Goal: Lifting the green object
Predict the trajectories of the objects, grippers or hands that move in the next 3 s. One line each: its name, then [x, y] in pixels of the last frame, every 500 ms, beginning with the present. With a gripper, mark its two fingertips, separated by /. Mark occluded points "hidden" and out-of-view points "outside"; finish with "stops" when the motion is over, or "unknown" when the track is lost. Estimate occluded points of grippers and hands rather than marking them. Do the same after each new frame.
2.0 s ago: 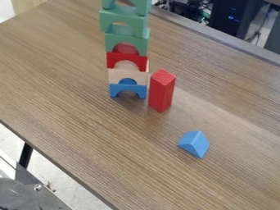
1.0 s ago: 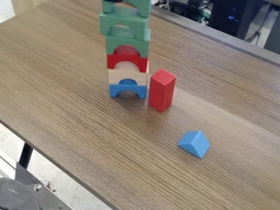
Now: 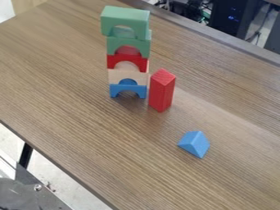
green arch block: hidden hidden hidden [192, 134] [185, 137] [175, 127] [157, 139]
black robot gripper: outside outside outside [172, 132]/[187, 119] [169, 135]/[182, 124] [160, 126]/[173, 114] [142, 136]/[155, 124]

